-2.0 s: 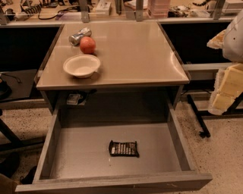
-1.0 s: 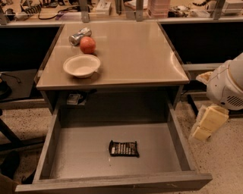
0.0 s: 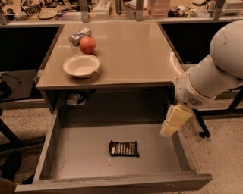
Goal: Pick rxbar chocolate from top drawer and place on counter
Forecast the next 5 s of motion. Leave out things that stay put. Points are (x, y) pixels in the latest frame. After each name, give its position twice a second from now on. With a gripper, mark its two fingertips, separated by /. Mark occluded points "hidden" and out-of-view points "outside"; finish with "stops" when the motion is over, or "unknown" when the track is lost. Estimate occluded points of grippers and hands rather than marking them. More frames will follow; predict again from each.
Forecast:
robot gripper with yellow padded fingers: (164, 135)/(174, 80) (163, 136)/(173, 82) (152, 140)/(164, 88) (141, 144)/(155, 93) (136, 149)/(149, 98) (131, 153)/(143, 102) (126, 152)/(138, 105) (122, 156)/(133, 109) (121, 163)/(131, 117) (118, 168)/(127, 122) (116, 168)/(126, 124)

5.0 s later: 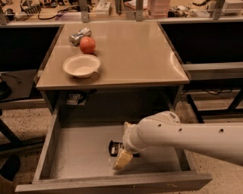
black rxbar chocolate bar: (124, 149) (124, 149) (124, 149) (124, 149) (124, 149) (125, 156) (127, 155) (130, 144) (134, 133) (136, 123) (137, 117)
robot gripper with yellow padded fingers: (116, 168)/(126, 124) (118, 171)/(127, 125) (119, 172)/(128, 127) (119, 172)/(126, 133) (118, 169)/(124, 138) (118, 165)/(121, 147) (118, 161)/(122, 148) (121, 150)/(125, 136) (124, 139)/(128, 123) (127, 130)/(130, 113) (127, 124)/(130, 107)

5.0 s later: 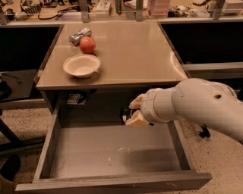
black rxbar chocolate bar: (137, 117) (143, 94) (152, 77) (150, 72) (148, 66) (145, 63) (140, 64) stops
robot gripper with yellow padded fingers: (127, 124)/(130, 107) (133, 101)/(137, 85) (143, 83)/(146, 68) (142, 77)/(145, 63) (140, 71)/(143, 57) (137, 68)/(141, 55) (133, 69)/(135, 57) (133, 70)/(135, 58) (133, 70)/(135, 59) (133, 68)/(140, 48) (133, 74)/(145, 37)

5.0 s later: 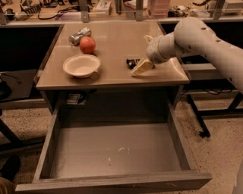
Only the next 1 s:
robot gripper with yellow padded fingers: (133, 74)/(145, 37) (139, 72)/(152, 33) (146, 71)/(159, 29)

